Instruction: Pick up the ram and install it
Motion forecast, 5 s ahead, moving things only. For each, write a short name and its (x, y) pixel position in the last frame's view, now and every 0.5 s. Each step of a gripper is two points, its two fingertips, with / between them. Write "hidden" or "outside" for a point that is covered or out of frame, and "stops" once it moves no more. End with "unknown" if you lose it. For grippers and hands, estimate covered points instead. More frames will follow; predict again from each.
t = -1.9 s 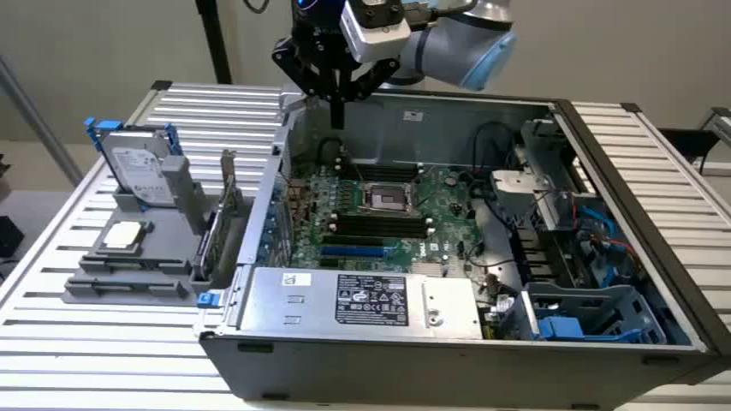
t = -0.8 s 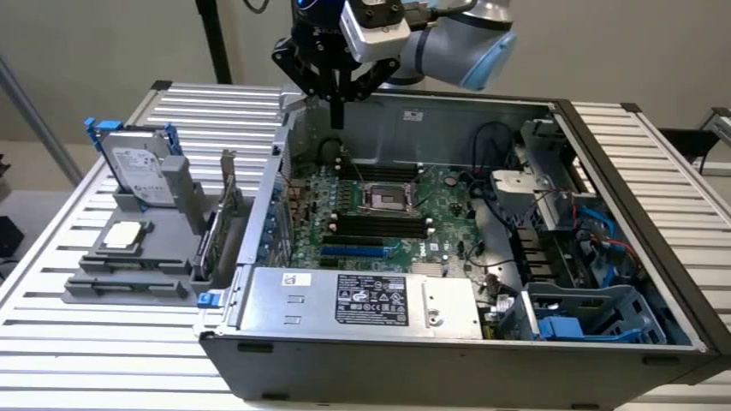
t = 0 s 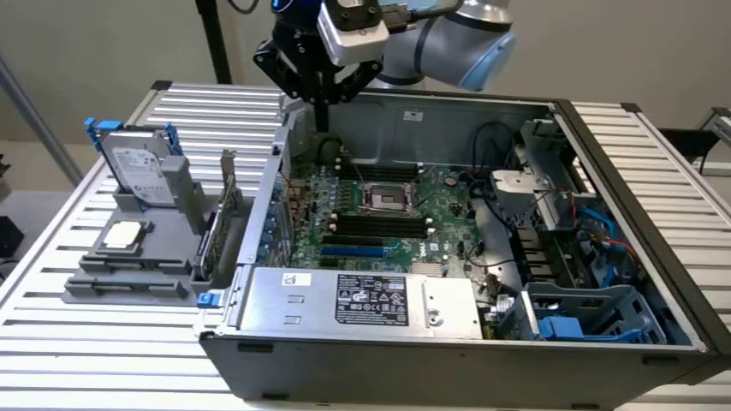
gripper: (326, 126)/(325, 126) (305, 128)/(305, 128) (285, 130)/(284, 130) (264, 131)/(264, 131) (243, 132)/(243, 132) (222, 133)/(222, 133) (201, 134)/(201, 134) (180, 135)/(180, 135) (159, 136)/(159, 136) (138, 136)/(138, 136) (117, 137)/(117, 137)

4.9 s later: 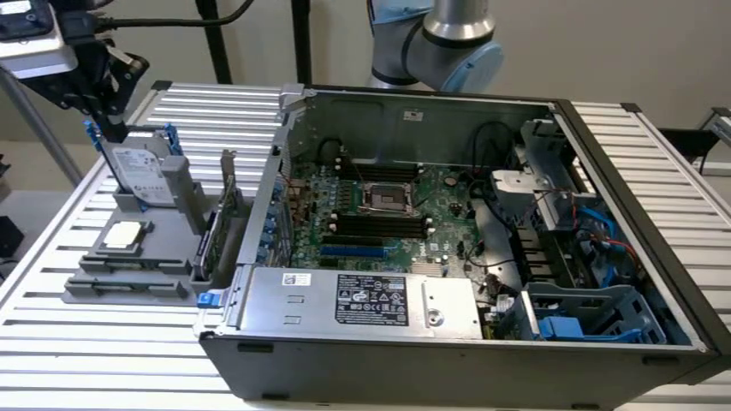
gripper: (121, 137)/(121, 137) (100, 138)/(100, 138) (82, 140)/(81, 140) (76, 146)/(76, 146) (70, 154)/(69, 154) (66, 159)/(66, 159) stops

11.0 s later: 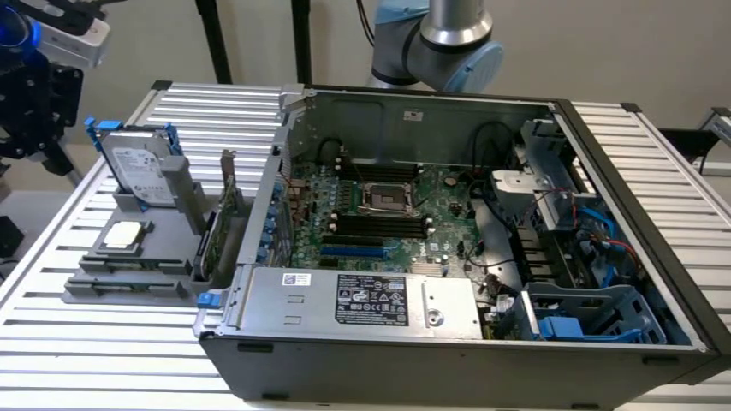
gripper: (61, 169)/(60, 169) (62, 172)/(61, 172) (63, 176)/(63, 176) (66, 181)/(65, 181) (67, 185)/(67, 185) (74, 190)/(74, 191) (80, 200)/(80, 201) (80, 212)/(79, 213) (82, 219)/(81, 221) (88, 215)/(79, 229) (94, 216)/(79, 239)

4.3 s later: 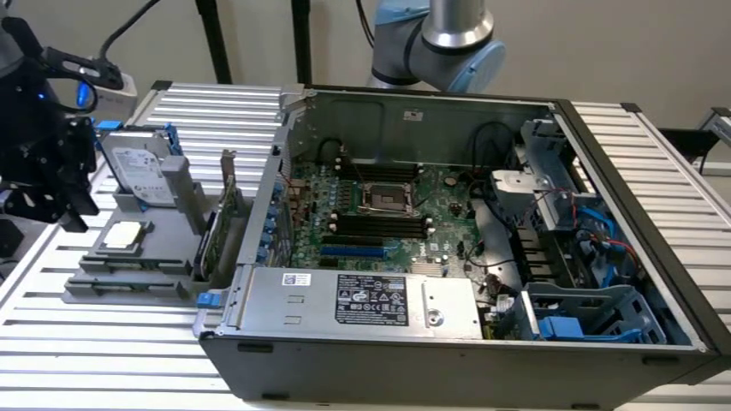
gripper: (86, 216)/(79, 226) (93, 214)/(78, 237) (96, 219)/(82, 242) (100, 225)/(85, 248) (103, 230)/(89, 253) (106, 235)/(93, 258) (109, 241)/(95, 264) (111, 247)/(99, 270) (114, 251)/(102, 274) (117, 255)/(105, 278) (119, 259)/(108, 282)

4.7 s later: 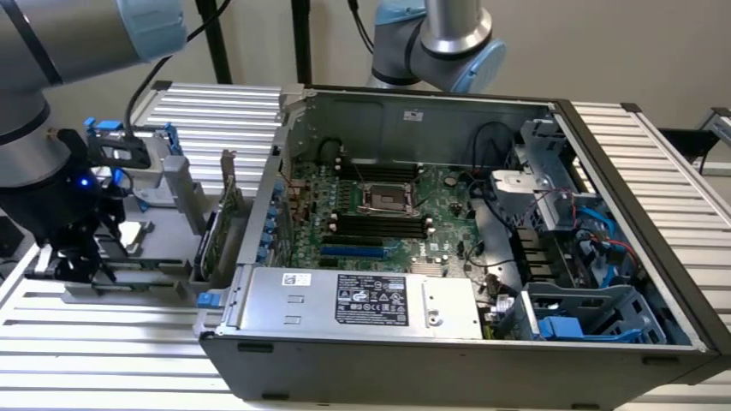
gripper: (118, 257)/(106, 280) (120, 260)/(109, 284) (123, 262)/(113, 285) (125, 265)/(116, 288) (128, 269)/(118, 292) (130, 273)/(121, 296) (133, 275)/(124, 298) (132, 279)/(126, 296) (131, 281)/(127, 293) stops

